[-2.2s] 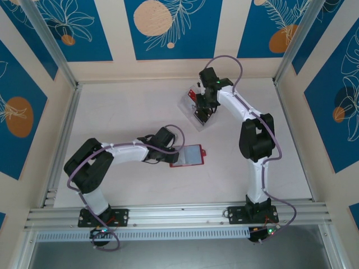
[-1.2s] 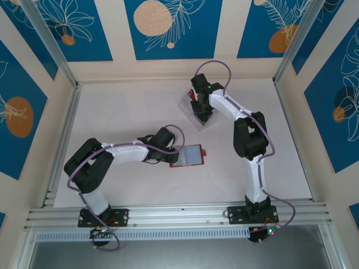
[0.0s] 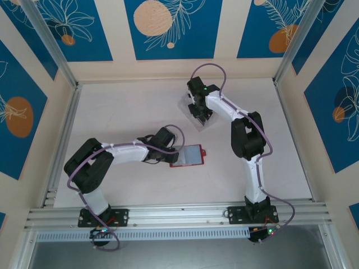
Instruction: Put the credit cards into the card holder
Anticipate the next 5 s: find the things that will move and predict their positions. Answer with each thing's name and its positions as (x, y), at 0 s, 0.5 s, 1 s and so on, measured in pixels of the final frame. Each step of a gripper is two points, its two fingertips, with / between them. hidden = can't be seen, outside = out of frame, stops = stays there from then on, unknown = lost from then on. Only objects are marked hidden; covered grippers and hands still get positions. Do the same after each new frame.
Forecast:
black credit card: (200, 116) (199, 116) (197, 112) (195, 123) (190, 138) (186, 148) (187, 152) (188, 154) (187, 155) (185, 156) (183, 156)
robot's right gripper: (197, 114)/(200, 113) (199, 115)/(200, 114) (196, 109)/(197, 109) (197, 115)/(198, 115) (190, 142)/(190, 142) (188, 144)/(189, 144) (189, 149)/(189, 149) (191, 152)/(191, 152) (190, 153)/(190, 153) stops

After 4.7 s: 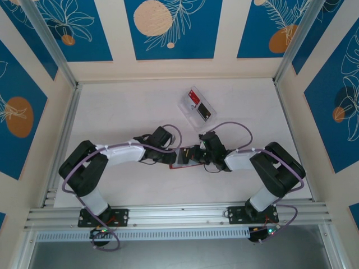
black credit card: (184, 156) (182, 156) (181, 157) (179, 157) (180, 157) (179, 157) (177, 157) stops
robot's right gripper: (188, 154)/(188, 154) (188, 155)/(189, 155) (188, 155)/(188, 156) (182, 156)/(182, 156) (182, 157)/(188, 159) (186, 153)/(186, 153) (186, 157)/(186, 157) (182, 156)/(183, 156) (181, 155)/(186, 156) (187, 147)/(191, 147) (181, 153)/(186, 153)

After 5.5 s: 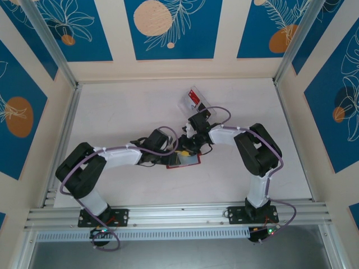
robot's left gripper: (168, 159)/(174, 159) (168, 158)/(175, 160) (175, 160)/(184, 164) (179, 158)/(186, 162) (175, 163)/(182, 168) (175, 162)/(180, 166) (177, 164)/(177, 164) (178, 164)/(178, 164) (178, 164)/(178, 164) (177, 164)/(177, 164) (171, 158)/(176, 161)
robot's right gripper: (173, 151)/(180, 154) (172, 149)/(179, 153) (172, 149)/(179, 153) (172, 148)/(179, 152) (172, 148)/(179, 153) (172, 148)/(179, 152) (173, 147)/(181, 151) (177, 138)/(183, 140) (186, 151)/(186, 152) stops

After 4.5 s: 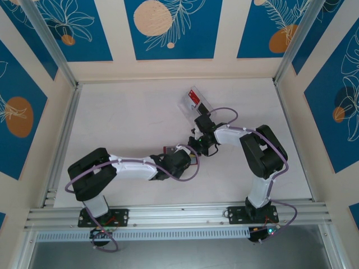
robot's left gripper: (177, 164)/(177, 164) (171, 158)/(176, 161) (154, 157)/(159, 158) (159, 158)/(162, 158) (162, 160)/(163, 161) (163, 161)/(165, 161) (159, 156)/(163, 156) (165, 156)/(169, 156) stops
robot's right gripper: (187, 154)/(187, 154) (186, 154)/(186, 154) (186, 154)/(186, 154) (185, 152)/(185, 152) (178, 147)/(178, 147) (174, 152)/(174, 152) (172, 152)/(173, 152) (172, 152)/(173, 152) (173, 151)/(174, 151) (178, 143)/(180, 143) (195, 102)/(204, 101)

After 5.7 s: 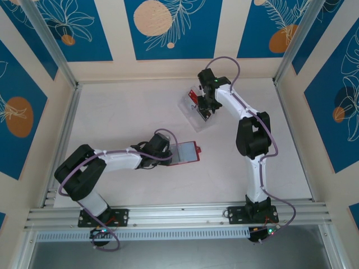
black credit card: (204, 112) (204, 112) (203, 113) (202, 113) (202, 113) (202, 113) (201, 112) (200, 112) (200, 106) (192, 119) (186, 143)
robot's right gripper: (203, 109)/(211, 107) (203, 111)/(208, 109) (203, 111)/(206, 110) (201, 111)/(205, 110) (201, 111)/(205, 110) (201, 111)/(205, 110) (200, 111)/(203, 111) (199, 111)/(200, 111) (199, 104)/(199, 104) (193, 120)/(193, 119) (187, 142)/(187, 142)

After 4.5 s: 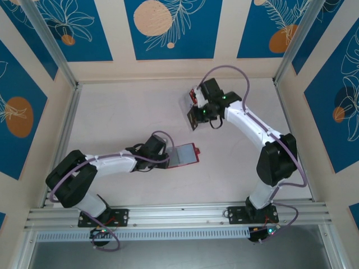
black credit card: (192, 119) (186, 143) (183, 141) (182, 143) (181, 144) (181, 145) (180, 146) (180, 146) (181, 147) (180, 148) (180, 150)
robot's right gripper: (193, 119)/(194, 119) (187, 142)/(187, 142) (184, 140)/(184, 140) (182, 140)/(182, 140) (181, 145)/(181, 145) (181, 145)/(181, 145) (181, 145)/(181, 145) (181, 145)/(181, 145) (182, 146)/(182, 146) (182, 148)/(182, 148) (182, 151)/(183, 151)

